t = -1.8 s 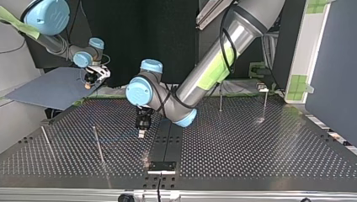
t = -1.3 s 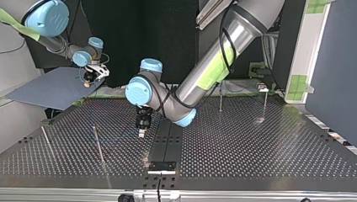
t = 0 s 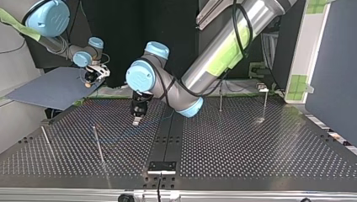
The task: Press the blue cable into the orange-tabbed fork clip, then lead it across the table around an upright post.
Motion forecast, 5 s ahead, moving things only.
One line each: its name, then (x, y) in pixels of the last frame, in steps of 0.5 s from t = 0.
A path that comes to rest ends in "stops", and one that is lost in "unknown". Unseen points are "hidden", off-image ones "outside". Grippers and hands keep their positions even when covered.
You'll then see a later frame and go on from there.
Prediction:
robot's left gripper: (136, 120) (126, 118) (116, 127) (113, 128) (112, 128) (115, 128) (113, 126) (119, 133) (121, 135) (126, 129) (134, 117)

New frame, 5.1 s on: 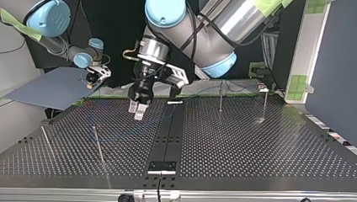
robot's left gripper: (135, 115) (143, 104) (151, 94) (162, 81) (173, 68) (183, 61) (200, 56) (204, 55) stops

